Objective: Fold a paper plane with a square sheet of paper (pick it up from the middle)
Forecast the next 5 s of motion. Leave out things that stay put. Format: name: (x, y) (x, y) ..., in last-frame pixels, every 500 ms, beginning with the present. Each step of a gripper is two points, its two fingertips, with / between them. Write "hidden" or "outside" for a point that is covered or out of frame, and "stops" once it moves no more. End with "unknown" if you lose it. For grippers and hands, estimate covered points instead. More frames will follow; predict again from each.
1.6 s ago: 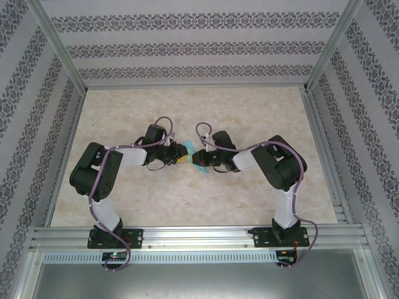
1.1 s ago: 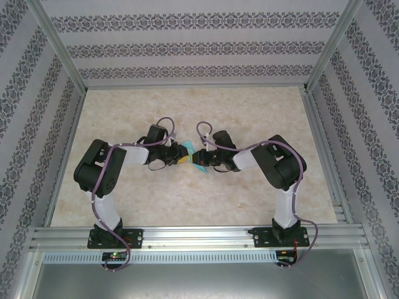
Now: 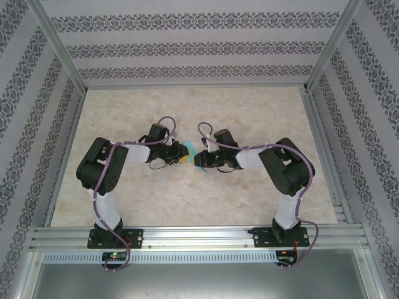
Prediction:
robot's right gripper: (193, 163)/(195, 163) (196, 165)/(196, 165) (198, 165)/(198, 165) (197, 165)/(199, 165) (200, 167)/(201, 167) (201, 170)/(202, 170) (203, 162)/(205, 163) (197, 168)/(198, 168) (198, 171)/(200, 171) (203, 176)/(205, 176) (206, 174)/(207, 174)

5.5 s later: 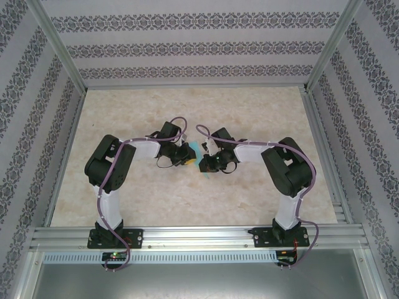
robot's left gripper: (193, 161)/(195, 159) (196, 163)/(197, 163) (196, 161)/(198, 161) (193, 154)/(195, 154) (191, 153)/(193, 153) (181, 138)/(182, 138) (196, 160)/(197, 159) (202, 164)/(203, 164) (198, 157)/(199, 157) (192, 151)/(192, 151) (183, 144)/(184, 144)

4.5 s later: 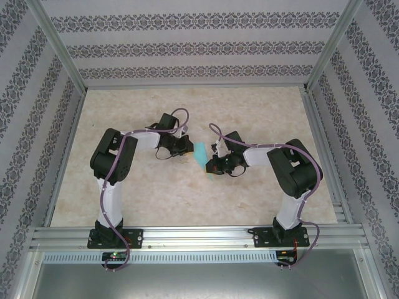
turquoise folded paper plane: (201, 156) (201, 156) (201, 156) (202, 157) (202, 157) (205, 156) (209, 154) (212, 154) (214, 158) stops
robot's left gripper: (192, 152)/(193, 151) (183, 144)/(184, 144) (166, 138)/(175, 134) (182, 157)/(199, 153) (196, 159)/(209, 157) (197, 160)/(202, 159) (198, 157)/(198, 157) (208, 158)/(209, 158) stops
robot's right gripper: (206, 173)/(206, 173) (206, 172)/(206, 172) (209, 152)/(216, 154) (226, 147)/(240, 152) (234, 148)/(248, 155) (234, 147)/(248, 154) (233, 146)/(245, 152) (224, 150)/(233, 153) (212, 154)/(218, 156) (213, 158)/(221, 160) (214, 155)/(222, 158)

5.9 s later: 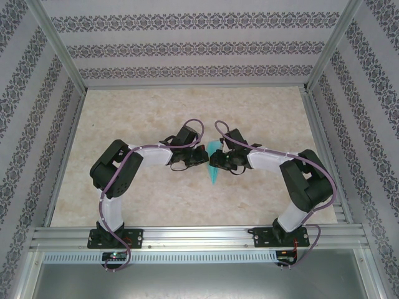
turquoise folded paper plane: (214, 158) (217, 158) (219, 159) (221, 159) (223, 159) (227, 158) (226, 159) (226, 156) (228, 145) (230, 135) (230, 135)
robot's left gripper: (207, 160)/(207, 160) (199, 157)/(204, 155) (163, 151)/(182, 144) (155, 153)/(175, 144) (151, 154)/(170, 145) (150, 156)/(169, 147) (149, 156)/(169, 147) (149, 156)/(169, 147) (142, 151)/(162, 142) (139, 148)/(159, 139) (108, 135)/(131, 127)
robot's right gripper: (211, 164)/(215, 165) (217, 163)/(217, 163) (225, 163)/(226, 163) (222, 166)/(224, 166) (222, 165)/(224, 165) (228, 161)/(228, 161) (225, 163)/(227, 163) (228, 160)/(228, 160) (229, 140)/(230, 140) (225, 134)/(236, 135) (261, 112)/(283, 120)

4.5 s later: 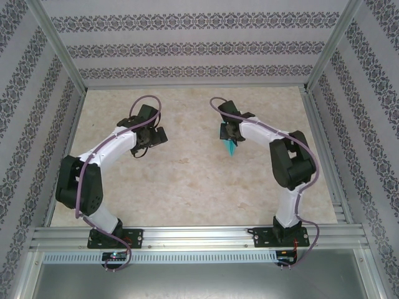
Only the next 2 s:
robot's left gripper: (139, 148)/(160, 139) (109, 135)/(132, 127) (94, 149)/(117, 142) (107, 141)/(129, 139) (115, 136)/(136, 137)
robot's right gripper: (225, 135)/(235, 136) (259, 112)/(282, 119) (280, 134)/(301, 143) (269, 129)/(291, 133) (266, 128)/(288, 131)

